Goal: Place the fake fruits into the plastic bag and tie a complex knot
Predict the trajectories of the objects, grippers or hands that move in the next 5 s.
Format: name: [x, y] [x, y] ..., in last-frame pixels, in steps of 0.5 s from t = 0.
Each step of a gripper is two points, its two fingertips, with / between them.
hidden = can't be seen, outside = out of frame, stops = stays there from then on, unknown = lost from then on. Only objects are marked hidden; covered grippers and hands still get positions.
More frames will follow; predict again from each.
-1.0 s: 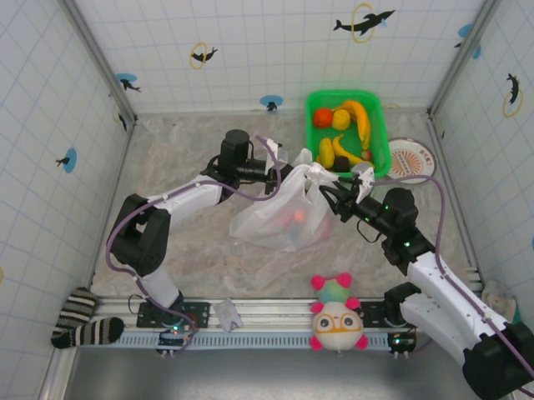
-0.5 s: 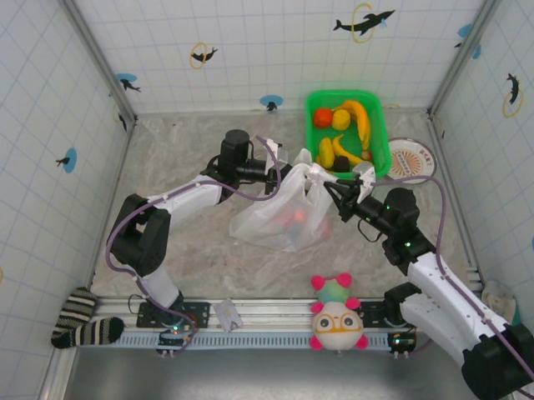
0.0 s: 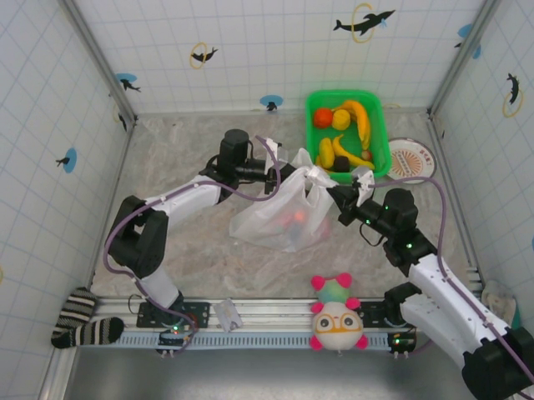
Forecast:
robot's left gripper: [305, 177]/[305, 177] [292, 172]/[292, 172] [277, 165]/[278, 165] [259, 165]/[260, 166] [246, 177]/[246, 177] [233, 169]/[247, 177] [239, 169]/[252, 161] [253, 164]/[258, 158] [242, 163]/[243, 163] [226, 189]/[226, 189] [212, 186]/[217, 182]
robot's right gripper: [327, 187]/[328, 187] [333, 192]/[333, 192] [335, 197]/[335, 197] [338, 195]/[338, 195] [342, 193]/[342, 193] [333, 191]/[333, 191] [333, 191]/[333, 191] [333, 191]/[333, 191] [339, 192]/[339, 192] [353, 204]/[353, 205] [353, 199]/[358, 200]

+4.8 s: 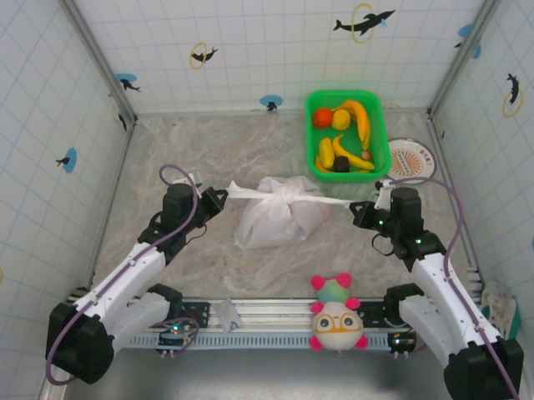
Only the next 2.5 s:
robot's left gripper: [224, 192]/[224, 192] [182, 163]/[201, 153] [122, 196]/[150, 176] [133, 200]/[161, 187] [157, 189]/[185, 184] [157, 184]/[186, 181]
robot's right gripper: [352, 205]/[353, 205] [349, 186]/[373, 187] [398, 190]/[427, 205] [396, 184]/[423, 198] [381, 178]/[410, 185] [379, 176]/[409, 183]

